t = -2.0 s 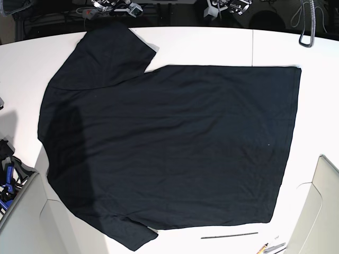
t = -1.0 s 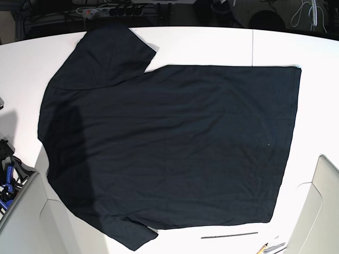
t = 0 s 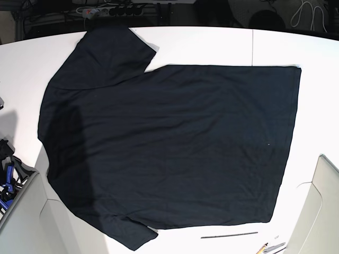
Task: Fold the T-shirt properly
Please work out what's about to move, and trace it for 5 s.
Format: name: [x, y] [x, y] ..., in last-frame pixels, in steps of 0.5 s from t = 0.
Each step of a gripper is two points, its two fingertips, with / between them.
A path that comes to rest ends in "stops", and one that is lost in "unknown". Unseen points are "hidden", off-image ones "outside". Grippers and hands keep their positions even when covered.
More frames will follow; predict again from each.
robot's left gripper: outside outside [314, 15]/[305, 13] [325, 40]/[311, 36] [327, 62]/[310, 58] [321, 74]/[304, 70] [309, 78]/[294, 76] [304, 76]/[288, 74] [294, 76]/[278, 74] [284, 74]/[279, 74] [289, 77]/[288, 77]
robot's right gripper: outside outside [84, 19]/[74, 25] [49, 43]/[37, 44] [72, 43]/[60, 43] [87, 43]/[75, 44] [90, 43]/[78, 43] [90, 43]/[78, 43] [93, 43]/[81, 43] [89, 41]/[87, 41] [80, 45]/[80, 45]

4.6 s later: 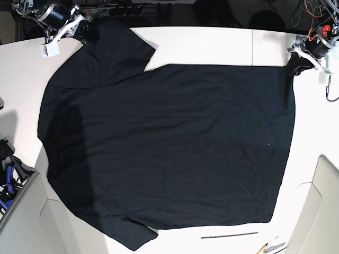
black T-shirt: [159, 138] [160, 141] [162, 144] [164, 161] [165, 171] [164, 173] [164, 174] [164, 174] [164, 174] [164, 174] [163, 161]
robot's left gripper: [282, 74]/[280, 74] [294, 79]/[293, 79] [299, 103]/[298, 103] [302, 124]/[300, 124] [291, 142]/[290, 142] [292, 152]/[287, 152] [307, 147]/[297, 151] [302, 122]/[292, 129] [293, 125]/[282, 131] [283, 138]/[282, 138] [286, 130]/[285, 130]
robot's right gripper: [88, 40]/[88, 40] [75, 48]/[74, 48] [68, 75]/[68, 75] [61, 119]/[61, 119] [58, 156]/[58, 156] [68, 157]/[65, 155] [39, 158]/[30, 151] [28, 118]/[19, 111] [50, 123]/[43, 115] [58, 128]/[58, 127] [51, 118]/[50, 118]

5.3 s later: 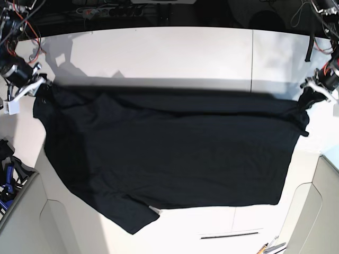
black T-shirt: [163, 151] [158, 128] [155, 114] stops
robot's left gripper: [296, 111]/[295, 111] [291, 78]/[290, 78] [282, 63]/[281, 63] [306, 67]/[298, 68] [330, 94]/[319, 96] [305, 139]/[292, 140] [292, 146]/[281, 150] [275, 150]/[263, 154] [277, 157]/[265, 161] [273, 159]/[269, 160] [270, 168]/[269, 168]
robot's right gripper: [48, 102]/[47, 102] [39, 75]/[39, 75] [33, 64]/[33, 64] [19, 70]/[11, 67] outside [11, 155]/[3, 148] [24, 150]/[16, 143] [33, 151]/[25, 145] [55, 157]/[46, 152] [57, 153]/[56, 152] [57, 158]/[56, 158]

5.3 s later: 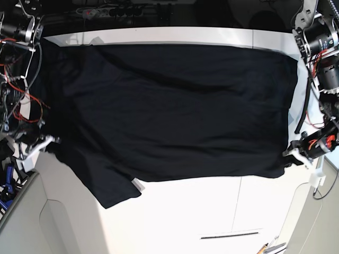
black T-shirt: [156, 113] [156, 102] [156, 95] [156, 95] [156, 94] [157, 93] [157, 87] [156, 79] [155, 76] stops
robot's left gripper: [278, 166]/[277, 166] [283, 132]/[282, 131] [281, 128]/[280, 128] [281, 129]/[280, 129] [279, 130]/[278, 130] [277, 131]/[276, 130] [291, 118]/[290, 118] [291, 101]/[290, 100] [291, 91]/[290, 90] [311, 100]/[303, 97] [302, 85]/[288, 83]
robot's right gripper: [56, 150]/[55, 150] [42, 124]/[41, 124] [32, 144]/[22, 139] [68, 160]/[56, 157] [109, 155]/[97, 156] [101, 152]/[101, 152] [66, 139]/[66, 139] [44, 110]/[43, 110] [56, 76]/[55, 76] [40, 83]/[30, 80] [29, 88]/[29, 88]

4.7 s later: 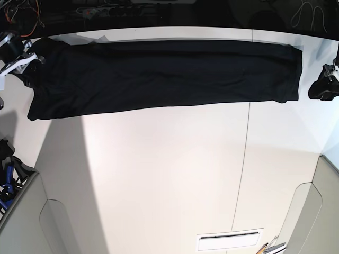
black T-shirt: [155, 76] [155, 76] [155, 76] [155, 76] [164, 82] [173, 86] [174, 88] [168, 89] [147, 86] [138, 85] [138, 85]
robot's left gripper: [317, 102]/[304, 98] [299, 83]/[285, 82] [301, 81]/[286, 81] [278, 79]/[264, 76] [281, 88]/[279, 87] [299, 108]/[297, 108] [297, 108]/[296, 108] [262, 119]/[260, 117] [173, 99]/[168, 93] [138, 99]/[124, 83] [134, 96]/[121, 81]
robot's right gripper: [30, 89]/[30, 89] [29, 87]/[29, 87] [31, 86]/[30, 86] [32, 86]/[32, 86] [33, 94]/[33, 94] [32, 99]/[32, 99] [39, 96]/[31, 93] [30, 98]/[21, 95] [30, 96]/[21, 93] [33, 91]/[20, 85] [62, 84]/[51, 79]

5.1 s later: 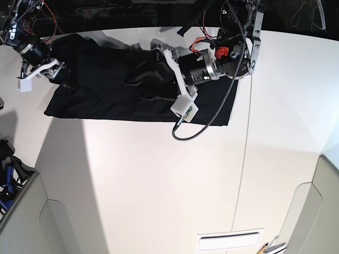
black T-shirt: [138, 85] [138, 85] [106, 88] [101, 104] [121, 101] [141, 97] [148, 96] stops
robot's left gripper: [134, 94]/[120, 79] [141, 100]/[127, 84] [183, 109]/[167, 97] [190, 81]/[175, 73] [187, 81]/[173, 74] [203, 94]/[188, 87] [208, 96]/[194, 87] [209, 97]/[194, 89] [209, 97]/[194, 89] [205, 98]/[196, 93] [162, 91]/[160, 88]
robot's right gripper: [70, 87]/[58, 82] [68, 82]/[67, 82] [29, 98]/[28, 98] [50, 136]/[49, 137] [171, 96]/[156, 107] [199, 89]/[179, 110] [141, 89]/[127, 99] [147, 84]/[134, 92] [182, 64]/[173, 74] [189, 62]/[182, 70] [109, 135]/[109, 135]

